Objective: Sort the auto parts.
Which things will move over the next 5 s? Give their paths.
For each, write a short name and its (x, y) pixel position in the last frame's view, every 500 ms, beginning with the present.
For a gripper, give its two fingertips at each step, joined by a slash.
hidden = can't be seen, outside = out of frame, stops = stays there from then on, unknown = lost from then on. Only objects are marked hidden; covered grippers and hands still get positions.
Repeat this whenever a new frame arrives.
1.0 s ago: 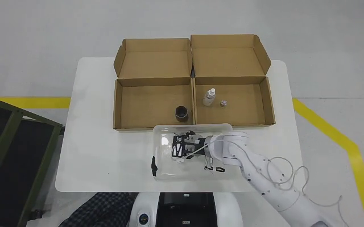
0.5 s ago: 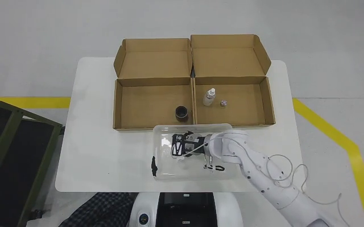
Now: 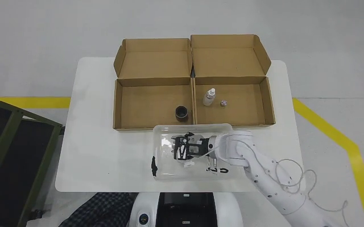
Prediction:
silver cylindrical metal part: (177, 149) (180, 145) (184, 138) (185, 136) (183, 132) (175, 118) hidden hidden hidden hidden hidden
robot's right gripper: (172, 150)/(173, 139) (175, 150)/(176, 138) (178, 144)/(180, 131) (179, 143)/(182, 128) (178, 139)/(181, 125) (169, 124)/(171, 112) (164, 108)/(168, 98) (167, 98)/(172, 89) (171, 97)/(176, 89) (173, 96)/(178, 89) (170, 99)/(178, 88)

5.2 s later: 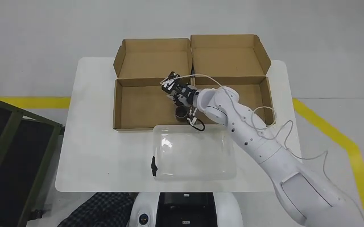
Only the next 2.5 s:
robot's right gripper: (168, 97)/(176, 85) (166, 103)/(176, 86) (186, 120)/(210, 85) (221, 120)/(249, 91) (248, 130)/(280, 105) (262, 136)/(296, 114)

